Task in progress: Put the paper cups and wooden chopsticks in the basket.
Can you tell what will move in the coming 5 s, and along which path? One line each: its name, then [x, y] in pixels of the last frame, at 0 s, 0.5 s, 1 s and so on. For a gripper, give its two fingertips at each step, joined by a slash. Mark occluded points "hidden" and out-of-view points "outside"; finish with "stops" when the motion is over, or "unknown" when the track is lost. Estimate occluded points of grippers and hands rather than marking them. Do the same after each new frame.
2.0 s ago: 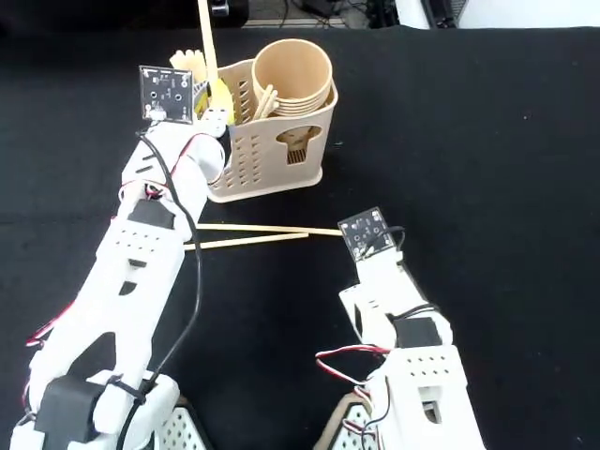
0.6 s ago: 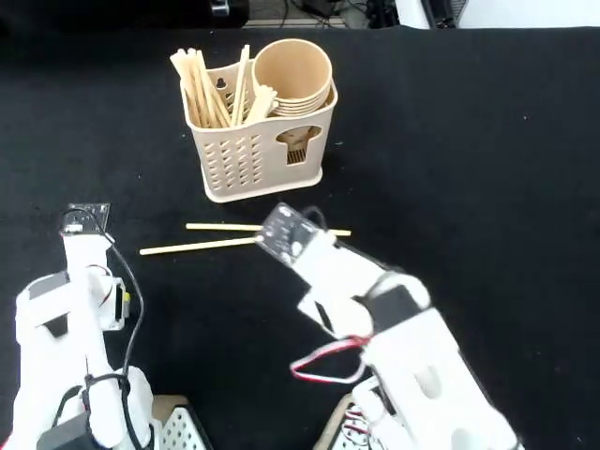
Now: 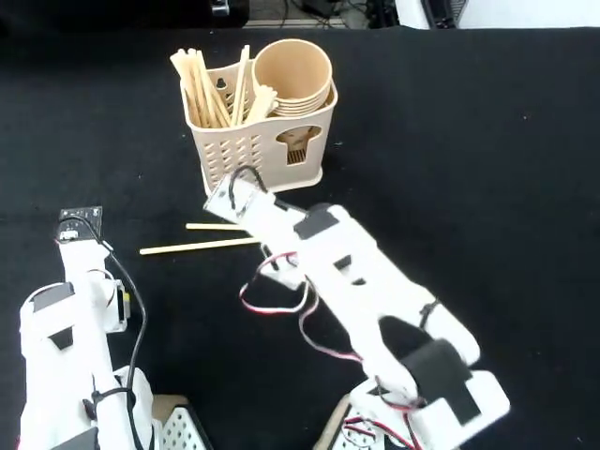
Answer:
wooden chopstick: [224, 244] [224, 244] [229, 246] [241, 251] [251, 272] [254, 282] [254, 274] [246, 240] [223, 165] [201, 90] [195, 69]
wooden chopstick: [268, 229] [268, 229] [271, 237] [278, 256] [290, 277] [296, 283] [297, 280] [286, 253] [252, 179] [218, 106] [202, 80]
right gripper: [261, 247]/[277, 221] [258, 246]/[270, 222] [260, 248]/[268, 233] [271, 261]/[276, 251] [277, 281]/[284, 265] [258, 283]/[267, 263] [248, 274]/[253, 262] [239, 240]/[244, 232] [217, 166]/[225, 160] [194, 93]/[205, 87] [188, 66]/[207, 57]

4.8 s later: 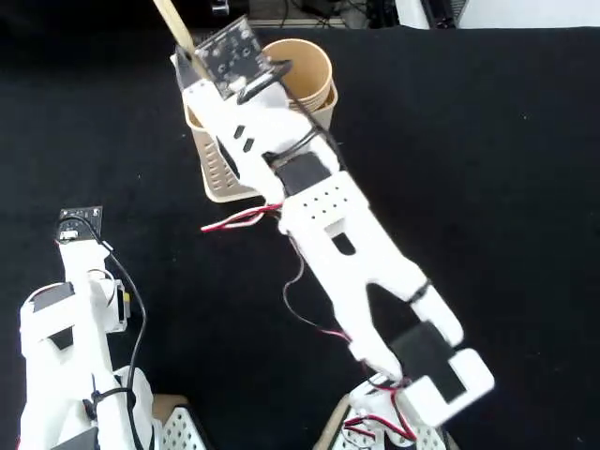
wooden chopstick: [187, 45] [205, 106] stops
wooden chopstick: [198, 62] [208, 108] stops
left gripper: [112, 289]/[96, 289] [112, 289]/[96, 289] [111, 289]/[97, 289] [103, 291]/[96, 292] [135, 289]/[128, 288] [141, 292]/[134, 292] stops
right gripper: [181, 49]/[193, 44] [199, 91]/[227, 76] [305, 106]/[324, 97] [351, 253]/[359, 249] [344, 274]/[352, 272] [345, 295]/[352, 293] [349, 296]/[356, 294] [352, 297]/[360, 295] stops

